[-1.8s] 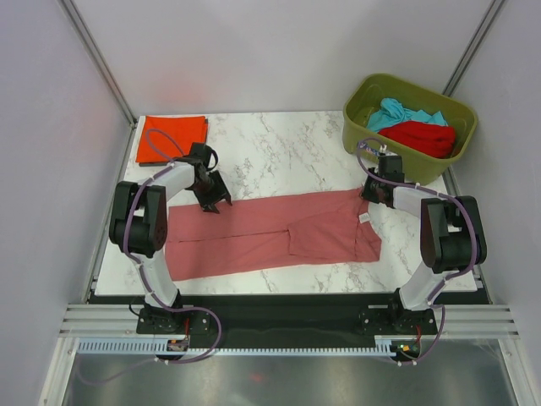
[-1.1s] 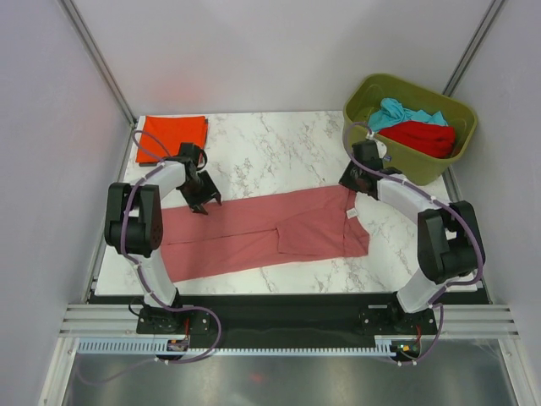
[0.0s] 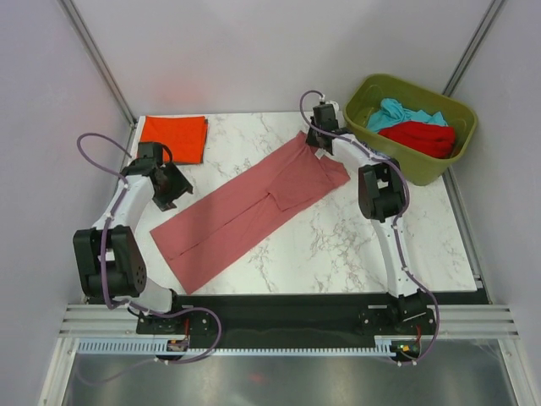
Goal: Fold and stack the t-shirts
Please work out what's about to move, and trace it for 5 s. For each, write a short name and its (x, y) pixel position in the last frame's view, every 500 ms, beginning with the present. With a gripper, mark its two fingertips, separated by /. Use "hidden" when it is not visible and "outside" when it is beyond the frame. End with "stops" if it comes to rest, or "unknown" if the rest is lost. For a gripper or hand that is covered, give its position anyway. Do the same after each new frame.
dusty pink t-shirt: (246, 210) (247, 209) (247, 209) (249, 202) (253, 194) (254, 192) (254, 192) (254, 192) (269, 198) (283, 208) (288, 212)
robot's left gripper: (176, 205)/(191, 192) (193, 213)/(207, 200) (191, 200)/(204, 187) (191, 207)/(203, 195) (181, 207)/(195, 195) (174, 191)/(188, 180) (172, 193)/(186, 181) (174, 194)/(187, 182) (189, 202)/(202, 191) (232, 252)/(247, 247) (233, 278)/(247, 274)
robot's right gripper: (310, 140)/(312, 140) (308, 120)/(310, 120) (310, 167)/(312, 168) (320, 171)/(322, 172) (314, 147)/(318, 147) (262, 190)/(274, 195) (245, 265)/(257, 269) (234, 274)/(244, 278) (273, 283)/(273, 283) (321, 292)/(321, 292) (328, 294)/(328, 294)

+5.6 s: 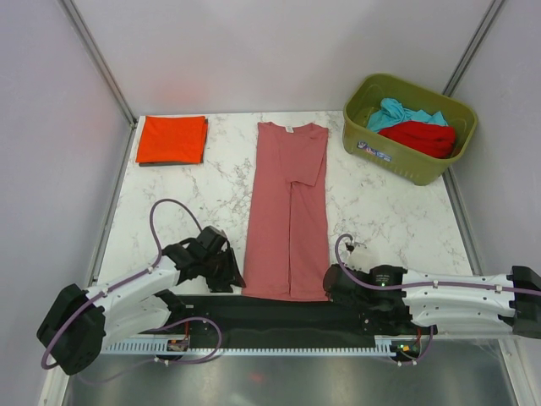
dusty pink t-shirt: (289, 212) (289, 212) (289, 210) (290, 200) (290, 190) (291, 181) (291, 177) (291, 175) stops
robot's left gripper: (233, 289)/(245, 285) (241, 290)/(247, 288) (248, 287)/(248, 287) (258, 264)/(258, 264) (254, 219)/(254, 219) (257, 191)/(257, 191) (255, 181)/(255, 181) (256, 176)/(256, 176) (256, 174)/(256, 174) (255, 171)/(255, 171) (255, 168)/(255, 168)
robot's right gripper: (328, 295)/(328, 295) (329, 296)/(329, 296) (329, 294)/(329, 294) (330, 263)/(330, 263) (327, 225)/(327, 225) (326, 202)/(326, 202) (328, 186)/(328, 186) (326, 179)/(326, 179) (326, 176)/(326, 176) (326, 173)/(326, 173) (326, 165)/(326, 165)

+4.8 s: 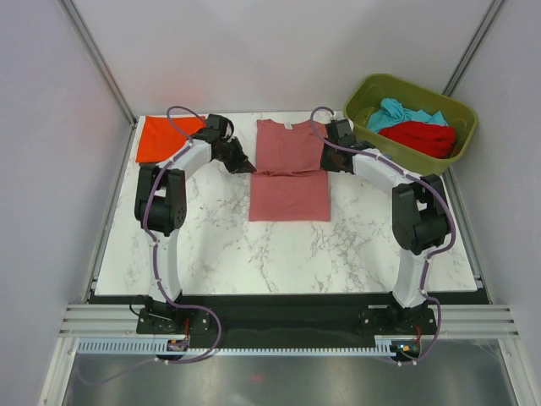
dusty pink t-shirt: (291, 172) (290, 171) (290, 170) (290, 170) (290, 170) (289, 182) (289, 196) (289, 200) stops
robot's left gripper: (255, 171)/(255, 171) (255, 163)/(255, 163) (246, 169)/(255, 162) (243, 209)/(254, 203) (247, 211)/(255, 207) (253, 220)/(253, 220) (248, 246)/(251, 245) (255, 219)/(258, 218) (258, 206)/(260, 205) (249, 193)/(252, 191) (244, 198)/(251, 195)
robot's right gripper: (325, 167)/(325, 167) (326, 168)/(326, 168) (325, 164)/(335, 166) (322, 208)/(335, 209) (320, 215)/(331, 215) (327, 222)/(327, 222) (332, 246)/(337, 247) (325, 216)/(325, 216) (307, 199)/(307, 199) (304, 185)/(304, 185) (315, 178)/(320, 178)

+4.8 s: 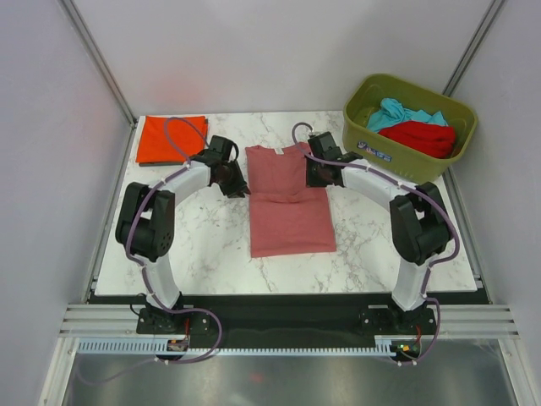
robot's left gripper: (245, 195)/(250, 193) (243, 201)/(252, 197) (248, 201)/(256, 198) (250, 198)/(250, 198) (245, 195)/(251, 192) (268, 210)/(272, 209) (252, 216)/(262, 213) (244, 256)/(257, 250) (247, 255)/(259, 250) (254, 254)/(254, 254) (252, 256)/(252, 256)
robot's right gripper: (309, 184)/(309, 184) (324, 187)/(331, 186) (322, 193)/(329, 192) (331, 191)/(331, 191) (329, 186)/(335, 186) (304, 204)/(307, 204) (306, 211)/(313, 212) (331, 238)/(343, 244) (330, 238)/(340, 244) (336, 245)/(336, 245) (340, 253)/(340, 253)

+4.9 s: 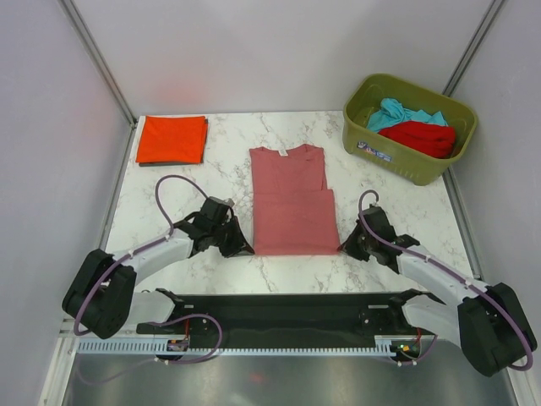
dusty pink t-shirt: (292, 202) (292, 205) (292, 208) (292, 209) (290, 211) (288, 203) (288, 193) (287, 185) (286, 178) (284, 171) (284, 171)
robot's left gripper: (253, 252)/(253, 252) (251, 261)/(251, 261) (251, 261)/(251, 261) (254, 260)/(254, 260) (262, 254)/(262, 254) (248, 241)/(248, 241) (245, 188)/(245, 188) (245, 158)/(245, 158) (248, 146)/(248, 146) (243, 141)/(250, 136) (244, 151)/(253, 147)
robot's right gripper: (339, 249)/(339, 249) (334, 257)/(342, 261) (334, 259)/(337, 261) (337, 261)/(337, 261) (338, 251)/(338, 251) (338, 229)/(338, 229) (330, 178)/(330, 178) (319, 153)/(319, 153) (317, 150)/(317, 150) (314, 139)/(318, 141) (313, 138)/(322, 140)

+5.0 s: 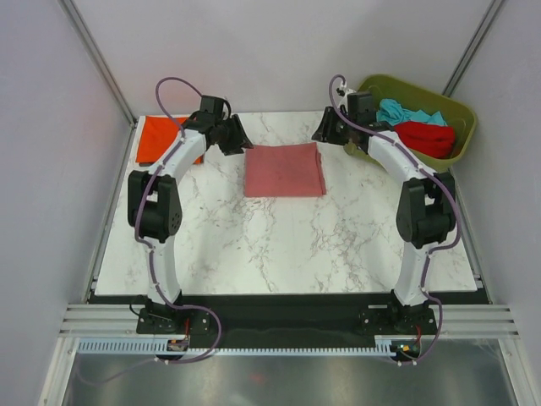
dusty pink t-shirt: (284, 171) (284, 171) (284, 171) (283, 174) (285, 175) (286, 176) (285, 193) (288, 205) stops
robot's left gripper: (244, 152)/(253, 147) (250, 167)/(259, 163) (249, 167)/(258, 163) (236, 167)/(249, 161) (237, 193)/(250, 188) (248, 191)/(248, 191) (246, 216)/(246, 216) (237, 214)/(245, 209) (251, 184)/(259, 180) (249, 182)/(257, 177) (247, 190)/(257, 185)
robot's right gripper: (313, 138)/(322, 140) (313, 182)/(324, 181) (313, 188)/(324, 187) (314, 193)/(318, 193) (314, 198)/(321, 199) (317, 201)/(318, 201) (323, 217)/(323, 217) (325, 217)/(335, 219) (318, 190)/(331, 192) (329, 191)/(329, 191) (323, 188)/(332, 190)

